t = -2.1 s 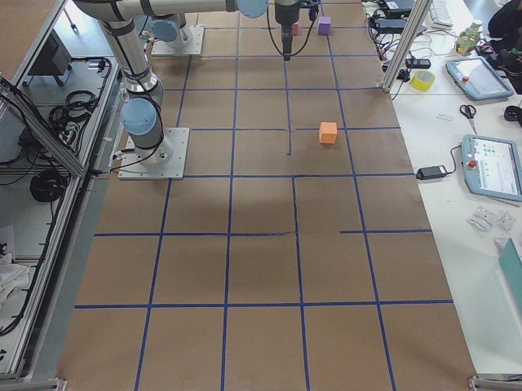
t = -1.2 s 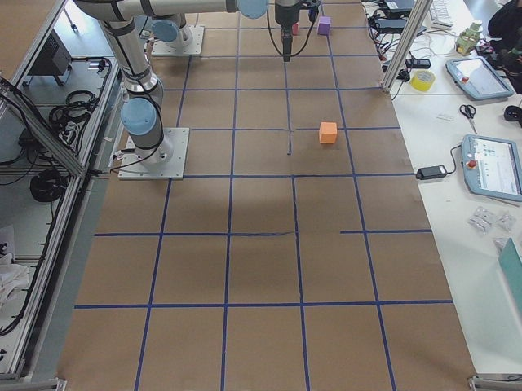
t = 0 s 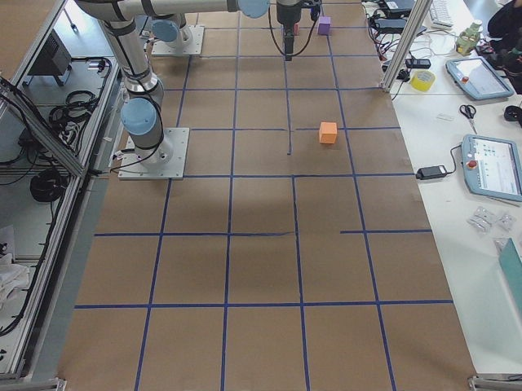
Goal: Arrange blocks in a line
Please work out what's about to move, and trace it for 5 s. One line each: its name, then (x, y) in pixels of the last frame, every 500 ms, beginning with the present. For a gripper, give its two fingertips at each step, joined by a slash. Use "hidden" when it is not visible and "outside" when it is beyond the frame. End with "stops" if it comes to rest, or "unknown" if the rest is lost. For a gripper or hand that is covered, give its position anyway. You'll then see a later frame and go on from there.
orange block: (328, 133) (328, 133) (328, 133) (328, 133) (328, 132) (327, 132) (327, 130) (327, 117) (328, 105) (326, 93) (322, 84)
robot's right gripper: (289, 44)/(289, 60) (303, 59)/(302, 76) (322, 91)/(322, 107) (333, 114)/(334, 130) (332, 121)/(333, 137) (333, 122)/(334, 137) (331, 124)/(332, 139) (329, 127)/(330, 138) (332, 107)/(334, 117) (327, 85)/(328, 94) (323, 78)/(324, 87)

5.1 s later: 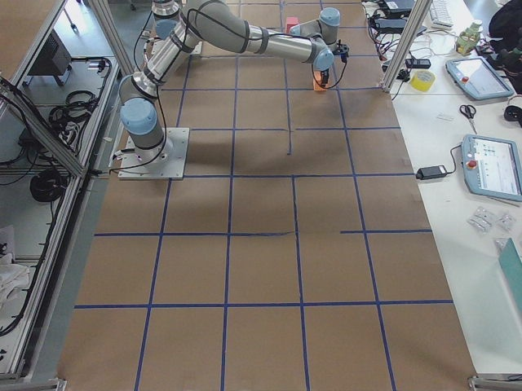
robot's left gripper: outside outside outside outside outside outside (310, 9)/(313, 18) (322, 34)/(325, 44) (322, 55)/(324, 66) (321, 66)/(323, 77) (321, 74)/(323, 84)
robot's right gripper: (322, 78)/(323, 86) (322, 77)/(322, 86) (321, 78)/(321, 86) (322, 70)/(323, 83) (323, 46)/(324, 60) (308, 32)/(309, 47) (294, 36)/(294, 52) stops

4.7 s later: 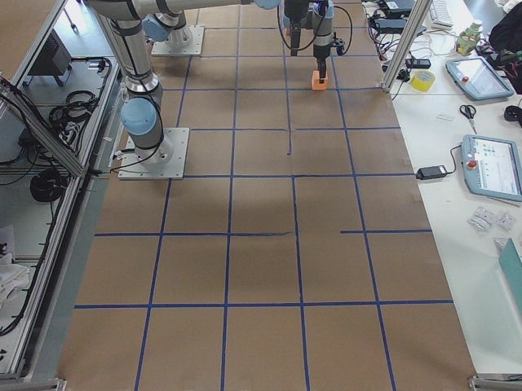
orange block: (320, 80) (323, 76) (326, 64) (328, 42) (323, 31) (318, 20) (313, 16) (311, 20) (308, 24) stops
robot's left gripper: (321, 70)/(323, 81) (322, 76)/(324, 83) (328, 63)/(330, 70) (329, 37)/(332, 43) (323, 20)/(325, 25) (318, 14)/(319, 20) (313, 13)/(314, 19) (309, 17)/(311, 23) (308, 21)/(309, 26) stops

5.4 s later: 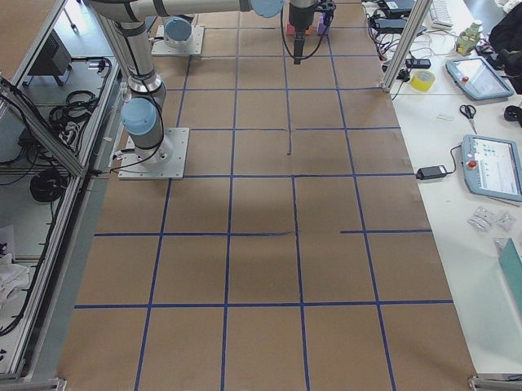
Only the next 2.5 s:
robot's left gripper: (306, 24)/(308, 29) (308, 20)/(309, 28) (310, 10)/(311, 19) outside/(305, 4) outside outside
robot's right gripper: (299, 47)/(297, 64) (300, 48)/(298, 64) (302, 52)/(300, 69) (305, 55)/(303, 71) (308, 59)/(307, 73) (307, 58)/(306, 74)

